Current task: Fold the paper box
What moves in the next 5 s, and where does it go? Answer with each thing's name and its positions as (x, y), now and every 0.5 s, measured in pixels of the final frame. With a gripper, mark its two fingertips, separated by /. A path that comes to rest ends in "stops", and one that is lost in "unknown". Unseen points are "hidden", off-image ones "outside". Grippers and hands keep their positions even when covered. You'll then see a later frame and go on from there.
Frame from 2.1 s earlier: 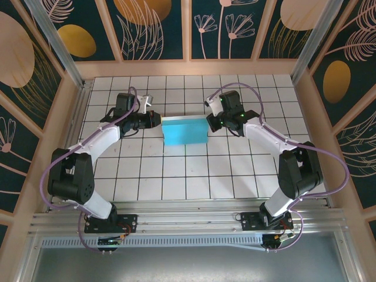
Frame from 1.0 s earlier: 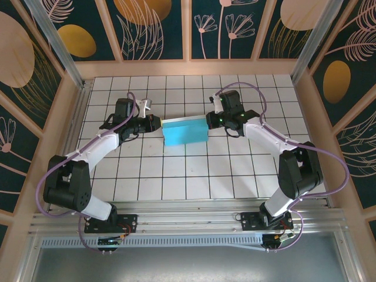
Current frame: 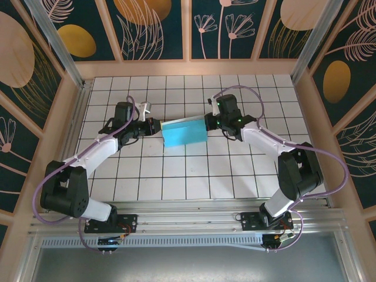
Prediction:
robot's right gripper: (206, 120)/(206, 120) (206, 121)/(206, 121) (204, 124)/(207, 124) (203, 120)/(210, 118) (196, 115)/(207, 109) (189, 136)/(196, 120) (195, 139)/(200, 124) (197, 138)/(201, 125) (197, 136)/(201, 123) (184, 127)/(195, 109) (232, 113)/(240, 110)

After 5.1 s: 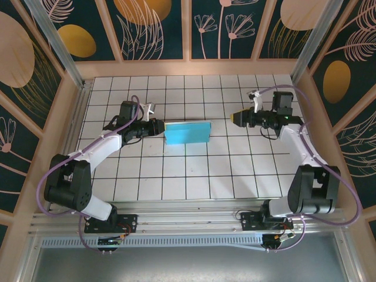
robot's left gripper: (163, 127)/(165, 127) (163, 127)/(165, 127) (163, 127)/(165, 127) (163, 127)/(165, 127) (163, 127)/(165, 127) (163, 127)/(165, 127) (163, 127)/(165, 126) (163, 127)/(165, 126) (161, 127)/(167, 126) (152, 123)/(157, 120) (153, 128)/(158, 120)
robot's right gripper: (230, 116)/(236, 114) (216, 123)/(219, 122) (212, 121)/(214, 119) (211, 123)/(213, 122) (211, 122)/(211, 122) (210, 122)/(210, 122) stops

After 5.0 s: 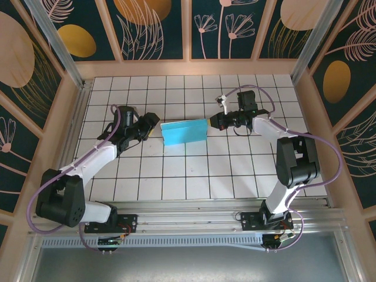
robot's left gripper: (153, 128)/(159, 120) (157, 129)/(162, 119) (159, 129)/(162, 123) (160, 129)/(161, 125) (160, 127)/(161, 123) (160, 127)/(161, 124) (160, 127)/(161, 124) (160, 128)/(161, 126) stops
robot's right gripper: (208, 123)/(208, 122) (207, 123)/(208, 122) (207, 123)/(207, 123) (207, 123)/(207, 123) (208, 122)/(212, 121) (207, 111)/(214, 115) (203, 116)/(208, 120) (204, 119)/(207, 122) (205, 118)/(212, 125) (202, 118)/(209, 124) (205, 122)/(208, 124)

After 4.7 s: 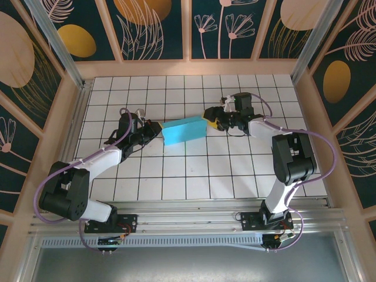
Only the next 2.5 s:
blue paper box: (184, 130) (189, 140) (191, 145) (192, 140) (191, 120) (190, 110)
robot's left gripper: (161, 128)/(161, 128) (166, 142)/(168, 141) (158, 164)/(165, 158) (170, 149)/(175, 145) (171, 121)/(174, 117) (163, 110)/(173, 104)
robot's right gripper: (202, 117)/(207, 122) (211, 137)/(215, 139) (215, 148)/(223, 153) (209, 143)/(215, 146) (208, 119)/(212, 122) (210, 102)/(219, 109)

